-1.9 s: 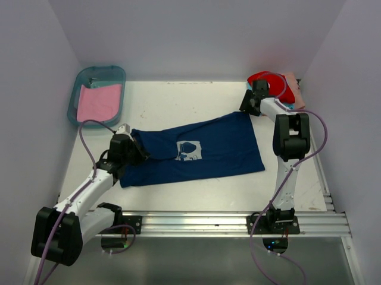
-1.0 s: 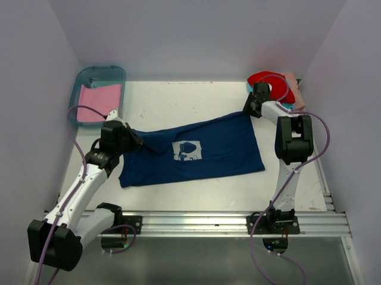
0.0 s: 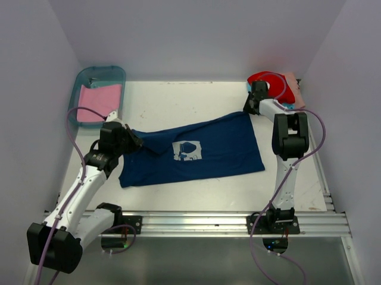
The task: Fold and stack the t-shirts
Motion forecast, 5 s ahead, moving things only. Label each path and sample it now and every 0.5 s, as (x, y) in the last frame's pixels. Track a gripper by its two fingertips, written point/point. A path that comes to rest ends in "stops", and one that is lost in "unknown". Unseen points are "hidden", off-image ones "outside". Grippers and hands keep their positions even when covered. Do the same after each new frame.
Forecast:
navy blue t-shirt: (196, 152) (196, 152) (196, 151) (194, 155) (193, 156) (193, 158) (193, 158) (193, 158) (193, 157) (190, 150) (191, 142)
robot's left gripper: (142, 140)/(142, 140) (138, 140)/(138, 140) (134, 139)/(134, 139) (134, 142)/(134, 142) (131, 147)/(131, 147) (132, 164)/(132, 164) (122, 173)/(137, 166) (141, 146)/(141, 146) (146, 153)/(146, 153) (150, 139)/(150, 139) (158, 114)/(158, 114)
robot's right gripper: (247, 111)/(248, 111) (249, 110)/(249, 110) (253, 105)/(254, 105) (254, 126)/(254, 126) (257, 128)/(257, 128) (258, 140)/(258, 140) (251, 139)/(264, 143) (249, 128)/(249, 128) (241, 139)/(241, 139) (237, 141)/(237, 141) (231, 158)/(231, 158)

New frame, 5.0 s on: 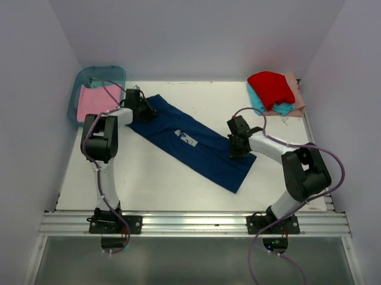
navy blue t-shirt: (190, 142) (193, 142) (184, 151) (186, 152) stops
robot's left gripper: (157, 115)/(157, 115) (168, 108)/(168, 108) (174, 105)/(174, 105) (184, 104)/(184, 104) (190, 89)/(190, 89) (172, 97)/(176, 97) (165, 135)/(169, 133) (156, 146)/(160, 144) (154, 149)/(158, 147) (154, 156)/(158, 154) (163, 143)/(166, 142)
robot's right gripper: (233, 157)/(233, 157) (215, 173)/(215, 173) (184, 190)/(184, 190) (182, 192)/(182, 192) (178, 171)/(193, 164) (208, 132)/(218, 131) (186, 102)/(187, 102) (177, 111)/(180, 111) (176, 119)/(179, 119) (178, 119)/(178, 119) (178, 117)/(178, 117)

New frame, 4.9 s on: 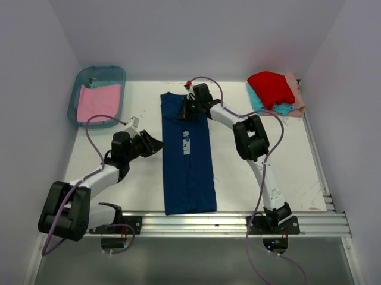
robot's left gripper: (161, 145)/(165, 144) (172, 133)/(174, 131) (169, 130)/(170, 128) (170, 118)/(172, 115) (174, 114)/(178, 110) (174, 115)/(178, 112) (177, 114)/(178, 113) (178, 116)/(178, 116) (175, 113)/(176, 112) (170, 122)/(170, 122) (161, 132)/(172, 124)
robot's right gripper: (178, 118)/(178, 118) (183, 105)/(183, 105) (186, 108)/(186, 108) (191, 112)/(191, 112) (191, 112)/(191, 112) (191, 112)/(191, 112) (190, 112)/(191, 112) (191, 112)/(191, 112) (186, 110)/(194, 114) (191, 106)/(203, 108) (197, 107)/(211, 108)

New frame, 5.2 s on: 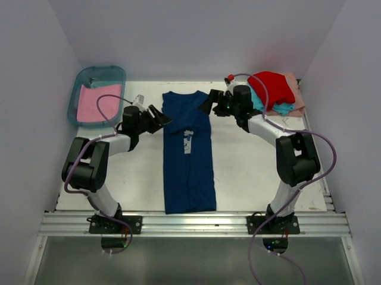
navy blue t-shirt: (189, 153) (189, 153) (188, 149) (188, 136) (188, 131) (190, 139) (190, 140) stops
robot's left gripper: (165, 124)/(172, 119) (174, 153)/(174, 153) (179, 165)/(179, 165) (184, 149)/(184, 149) (178, 145)/(178, 145) (173, 158)/(173, 158) (175, 145)/(177, 145) (171, 186)/(174, 185) (175, 192)/(178, 191) (177, 192)/(180, 191) (178, 195)/(178, 195)
robot's right gripper: (199, 108)/(213, 109) (205, 159)/(205, 159) (202, 163)/(203, 163) (198, 147)/(198, 147) (199, 138)/(199, 138) (205, 148)/(206, 148) (199, 144)/(210, 145) (218, 175)/(231, 178) (221, 183)/(226, 186) (220, 190)/(221, 191) (222, 192)/(222, 193)

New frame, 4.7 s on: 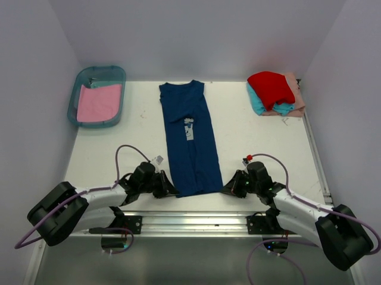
navy blue t-shirt: (190, 140) (191, 143) (190, 142) (189, 139) (188, 135) (188, 133) (188, 128) stops
robot's left gripper: (178, 193)/(178, 192) (176, 196)/(176, 196) (172, 197)/(172, 197) (169, 178)/(169, 178) (168, 162)/(168, 162) (166, 151)/(166, 151) (172, 129)/(173, 129) (145, 104)/(160, 100) (152, 148)/(167, 144) (160, 160)/(173, 156) (165, 154)/(176, 151)
robot's right gripper: (220, 191)/(220, 191) (223, 193)/(224, 193) (222, 193)/(223, 193) (220, 178)/(220, 178) (209, 152)/(209, 152) (207, 143)/(208, 143) (208, 126)/(209, 126) (210, 111)/(228, 114) (212, 146)/(228, 148) (207, 154)/(216, 157) (208, 155)/(213, 157)

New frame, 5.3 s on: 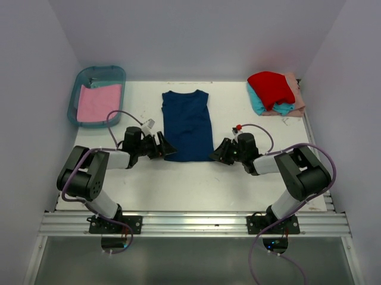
navy blue t-shirt: (188, 126) (188, 126) (187, 127) (188, 136) (188, 156) (187, 153) (186, 148) (185, 141) (185, 131) stops
robot's left gripper: (166, 154)/(176, 152) (164, 160)/(175, 157) (172, 160)/(172, 160) (173, 170)/(173, 170) (168, 187)/(168, 187) (167, 175)/(167, 175) (165, 151)/(165, 151) (164, 132)/(164, 132) (158, 108)/(170, 103) (151, 110)/(165, 106) (166, 129)/(179, 126)
robot's right gripper: (209, 156)/(212, 157) (209, 157)/(212, 158) (210, 158)/(210, 158) (213, 163)/(213, 163) (222, 177)/(222, 177) (220, 167)/(221, 167) (211, 136)/(211, 136) (207, 123)/(207, 123) (200, 100)/(216, 104) (200, 107)/(203, 107) (188, 123)/(188, 123)

